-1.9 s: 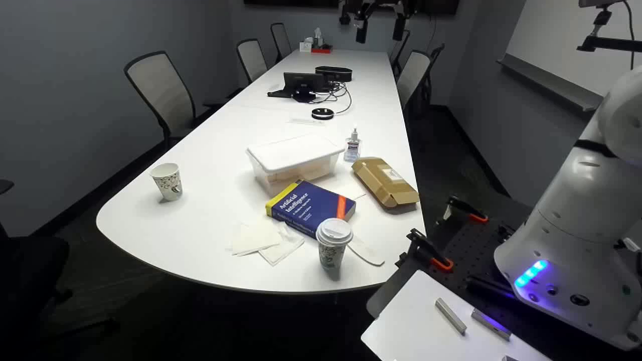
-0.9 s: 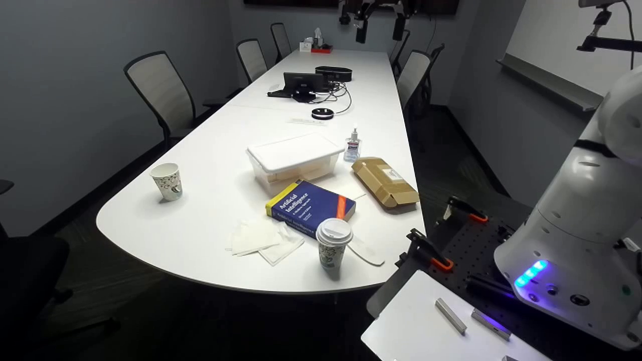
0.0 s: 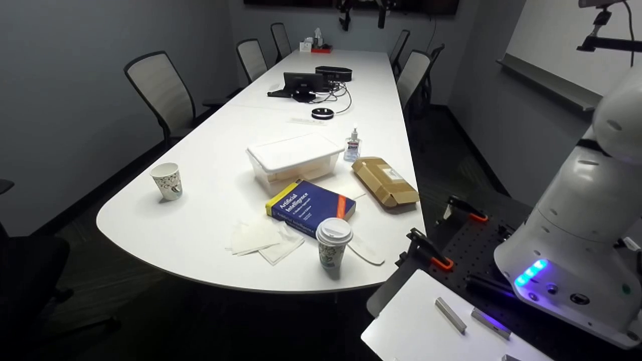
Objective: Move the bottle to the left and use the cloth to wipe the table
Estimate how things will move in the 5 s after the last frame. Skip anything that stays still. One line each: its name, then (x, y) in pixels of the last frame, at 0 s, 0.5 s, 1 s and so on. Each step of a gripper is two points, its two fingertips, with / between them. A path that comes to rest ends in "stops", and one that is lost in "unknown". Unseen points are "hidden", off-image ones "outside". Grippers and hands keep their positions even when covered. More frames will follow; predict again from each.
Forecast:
gripper: (378, 27)/(345, 30) (375, 32)/(346, 32) (373, 34)/(345, 34) (374, 44)/(347, 44) (371, 61)/(347, 61) (371, 83)/(349, 82) (367, 104)/(346, 103) (363, 117)/(343, 116) (363, 121)/(343, 121) (364, 126)/(344, 125) (365, 127)/(345, 127)

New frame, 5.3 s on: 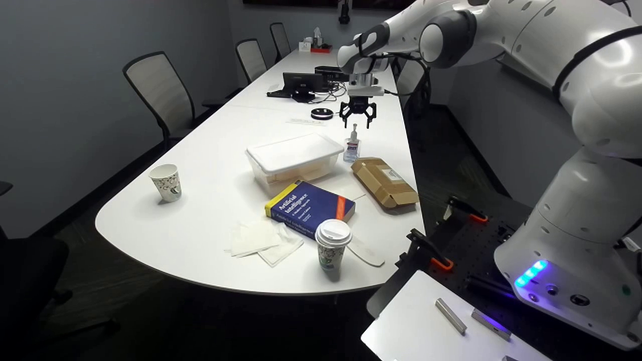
clear hand sanitizer bottle: (352, 146) (352, 146) (352, 146) (350, 141) (348, 135) (347, 125) (348, 119) (344, 128) (341, 136) (344, 145) (352, 159)
gripper: (367, 128)/(347, 128) (365, 130)/(345, 129) (360, 132)/(350, 132) (357, 132)/(355, 132) (351, 122)/(348, 122) (349, 110)/(347, 110) (348, 101)/(345, 102) (345, 108)/(343, 108) (341, 117)/(339, 117) (344, 126)/(341, 126) (356, 142)/(354, 142)

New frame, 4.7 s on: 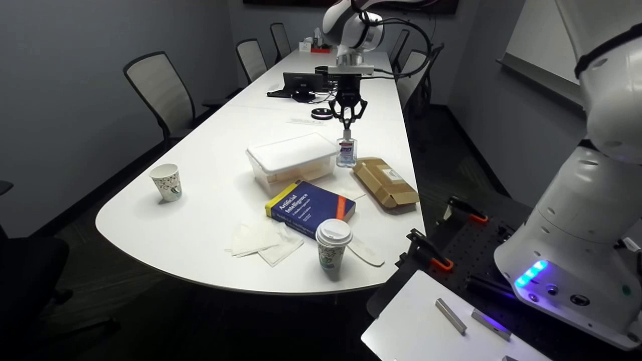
clear hand sanitizer bottle: (346, 149) (355, 164) (353, 164) (350, 162) (347, 165) stops
gripper: (348, 131)/(345, 131) (358, 148)/(355, 148) (356, 149)/(353, 149) (353, 146)/(351, 146) (351, 150)/(348, 150) (350, 154)/(347, 154) (350, 154)/(342, 154) (358, 150)/(336, 149) (353, 137)/(334, 136) (347, 136)/(342, 135) (347, 137)/(347, 137)

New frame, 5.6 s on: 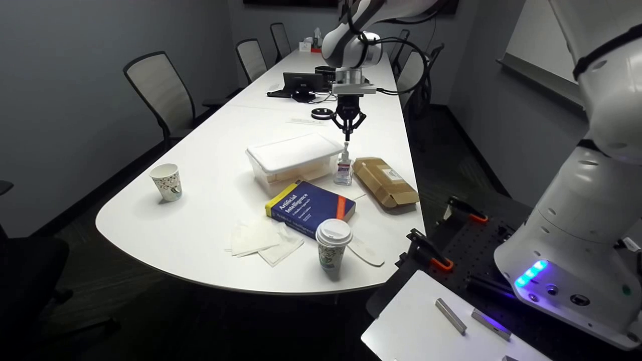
gripper: (348, 141)/(347, 141) (347, 142)/(347, 142) (347, 143)/(347, 143) (347, 143)/(347, 143) (347, 142)/(347, 142) (347, 142)/(347, 142) (347, 142)/(347, 142) (344, 142)/(344, 142) (341, 142)/(340, 142) (343, 133)/(333, 133) (343, 122)/(319, 122)

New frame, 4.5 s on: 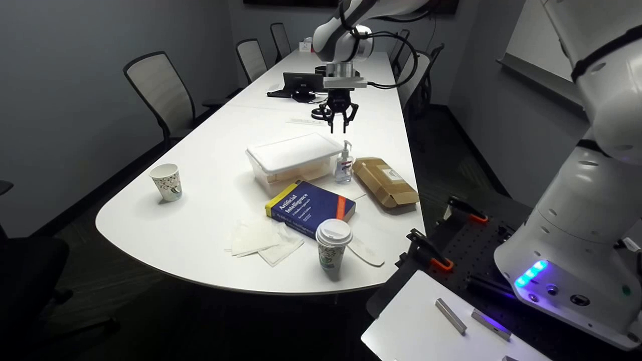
gripper: (343, 133)/(332, 133) (342, 122)/(318, 122) (324, 130)/(299, 133) (314, 137)/(290, 142) (315, 140)/(291, 145) (293, 169)/(268, 177) (283, 193)/(259, 204) (278, 209)/(255, 220) (272, 223)/(249, 234) (270, 233)/(251, 243) (262, 239)/(256, 242)

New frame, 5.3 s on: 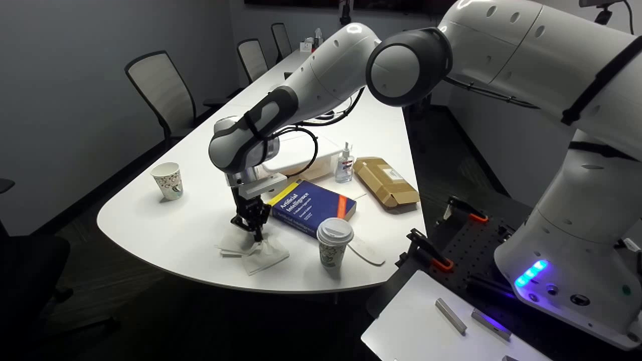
white paper napkins: (253, 249) (250, 242) (243, 220) (269, 210) (294, 203) (319, 197) (341, 192) stops
gripper: (259, 240)/(258, 240) (255, 233)/(255, 234) (247, 211)/(246, 212) (271, 199)/(270, 199) (304, 187)/(303, 187) (340, 182)/(339, 182) (347, 184)/(346, 184) (347, 186)/(346, 186) (347, 194)/(346, 194) (343, 197)/(342, 197) (340, 196)/(339, 196)

